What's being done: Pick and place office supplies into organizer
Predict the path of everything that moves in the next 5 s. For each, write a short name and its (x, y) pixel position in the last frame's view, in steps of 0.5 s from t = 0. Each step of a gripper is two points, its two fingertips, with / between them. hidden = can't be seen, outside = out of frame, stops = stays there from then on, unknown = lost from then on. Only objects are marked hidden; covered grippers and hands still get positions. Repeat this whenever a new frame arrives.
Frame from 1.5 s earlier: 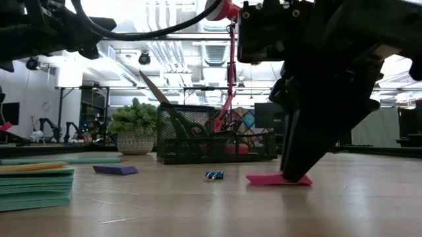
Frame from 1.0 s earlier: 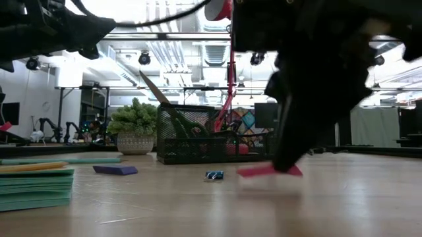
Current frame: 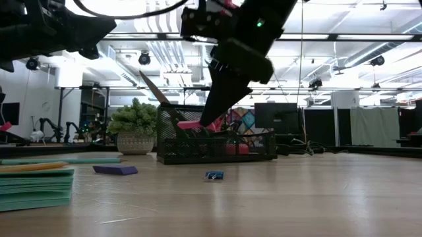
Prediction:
pink eraser: (196, 125) (197, 127) (198, 129) (198, 130) (199, 150) (199, 156) stops
robot's right gripper: (204, 122)/(204, 121) (202, 125)/(202, 124) (202, 127)/(202, 126) (202, 127)/(203, 126) (202, 128)/(203, 125) (201, 128)/(203, 124) (191, 112)/(194, 111) (272, 127)/(268, 127) outside outside outside

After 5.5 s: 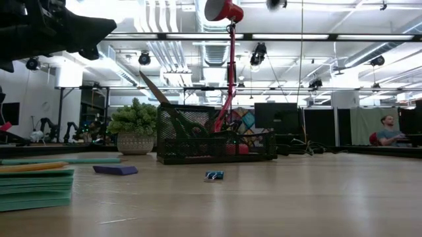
pink sticky note pad: hidden hidden hidden hidden hidden (381, 102) (310, 88) (265, 97) (247, 105) (243, 117) (244, 125)
robot's right gripper: outside outside outside outside outside outside (317, 74)/(317, 74) (269, 87)/(269, 87) (248, 94)/(248, 94) (249, 108)/(249, 108) (248, 118)/(248, 118)

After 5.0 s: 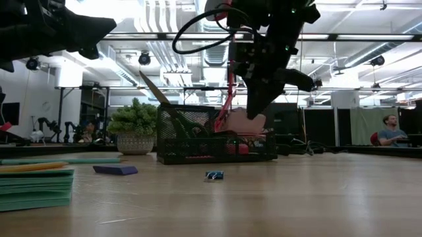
pink sticky note pad: (244, 125) (244, 128) (245, 144) (246, 151) stops
robot's left gripper: (116, 26)/(116, 25) (116, 26)/(116, 25) (116, 26)/(116, 25) (116, 26)/(116, 25) (117, 27)/(116, 26) (116, 26)/(116, 25) (116, 26)/(116, 25) (117, 27)/(116, 26) (123, 39)/(118, 34) (122, 46)/(112, 30) (112, 81)/(107, 65)
robot's right gripper: (248, 118)/(248, 118) (247, 120)/(247, 120) (246, 120)/(244, 118) (253, 86)/(252, 87) (291, 26)/(289, 29) (302, 48)/(300, 50) (315, 29)/(314, 31) (315, 13)/(314, 14) (315, 10)/(314, 11) (316, 4)/(316, 4) (316, 4)/(316, 4)

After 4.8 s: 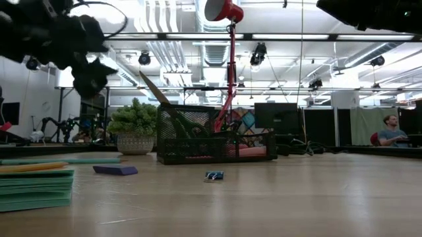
teal pen: (58, 161) (58, 161) (58, 161) (58, 161) (58, 161) (59, 161) (57, 160) (50, 156) (51, 145) (66, 129) (80, 79)
robot's left gripper: (116, 67)/(109, 49) (107, 107)/(104, 93) (87, 149)/(84, 144) (76, 167)/(71, 169) (70, 179)/(65, 183) (71, 180)/(69, 182) (65, 180)/(65, 180) (67, 152)/(67, 152) (60, 150)/(60, 150) (90, 129)/(90, 128) (142, 47)/(141, 46)

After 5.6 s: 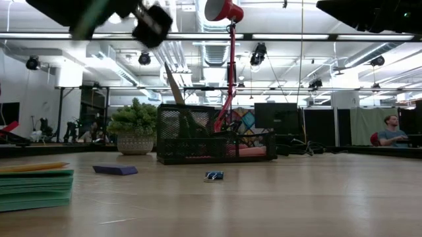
teal pen: (96, 9) hidden hidden hidden hidden (187, 4) (193, 16) (204, 46) (212, 75) (210, 86) (209, 108)
robot's left gripper: outside outside outside outside outside outside (196, 1)/(196, 1) (209, 39)/(209, 39) (214, 69)/(214, 69) (213, 73)/(213, 73) (210, 75)/(214, 75)

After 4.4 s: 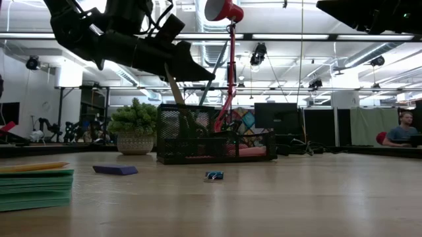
teal pen: (210, 80) (208, 109) (212, 107) stops
green-handled scissors: (185, 112) (182, 112) (174, 114) stops
robot's left gripper: (213, 72)/(213, 72) (211, 75)/(214, 75) (208, 55)/(212, 53) outside outside outside outside (159, 0)/outside (124, 55)/(128, 31) (33, 121)/(47, 112) (4, 168)/(22, 165)

